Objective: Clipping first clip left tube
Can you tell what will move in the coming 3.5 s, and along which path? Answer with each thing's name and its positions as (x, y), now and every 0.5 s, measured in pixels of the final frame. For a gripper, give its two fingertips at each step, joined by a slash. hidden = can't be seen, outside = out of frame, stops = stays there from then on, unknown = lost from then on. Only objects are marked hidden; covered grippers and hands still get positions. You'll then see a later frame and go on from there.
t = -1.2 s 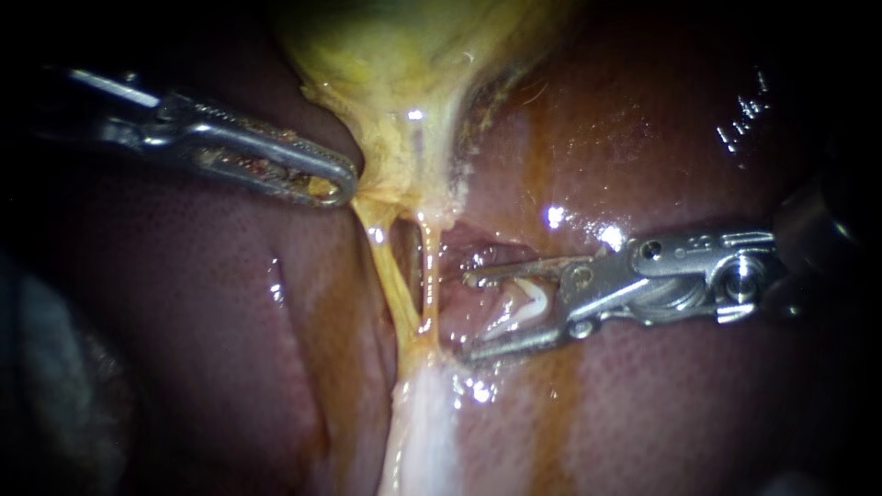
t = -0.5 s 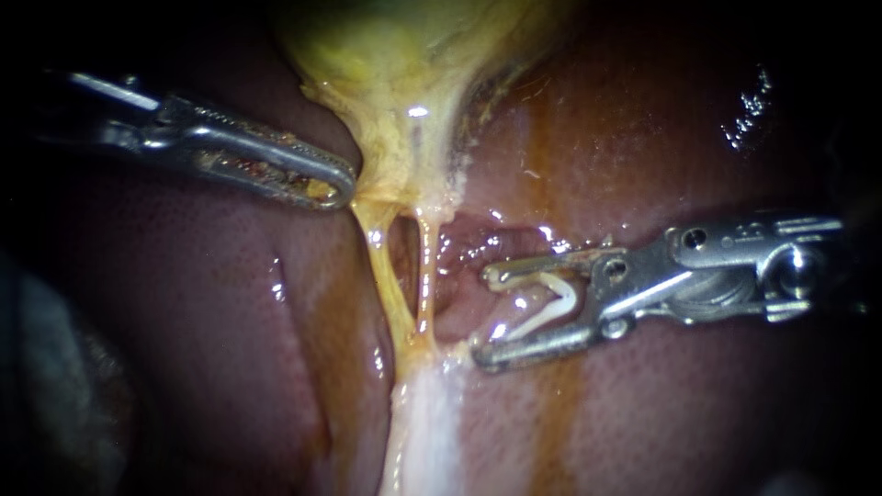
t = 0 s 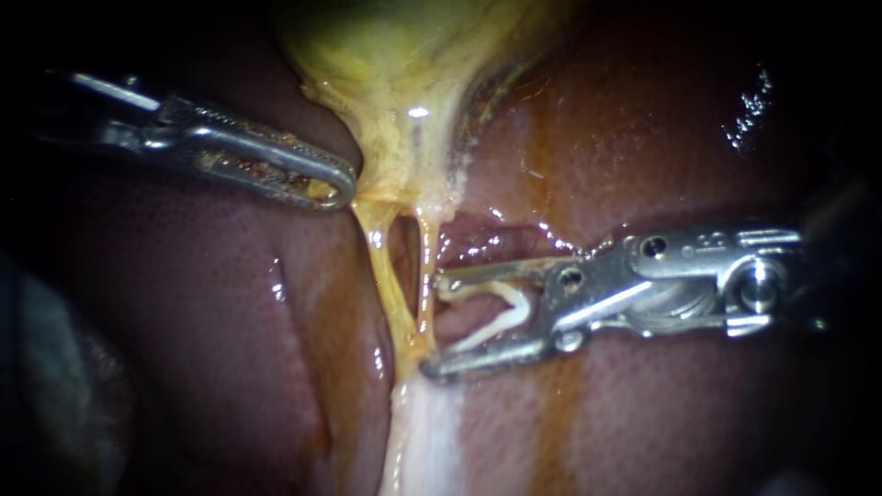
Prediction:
white surgical clip: (489, 311) (465, 314) (444, 318) (429, 323) (398, 342) (377, 377) (369, 364) (365, 358)
yellow duct tube: (389, 282) (389, 282) (389, 282) (388, 282) (383, 286) (367, 297) (365, 290) (364, 287)
right gripper: (437, 282)/(422, 369) (414, 286)/(401, 370) (394, 289)/(383, 371) (381, 295)/(371, 376) (346, 315)/(339, 396) (325, 353)/(315, 430) (316, 353)/(303, 400) (310, 357)/(305, 378)

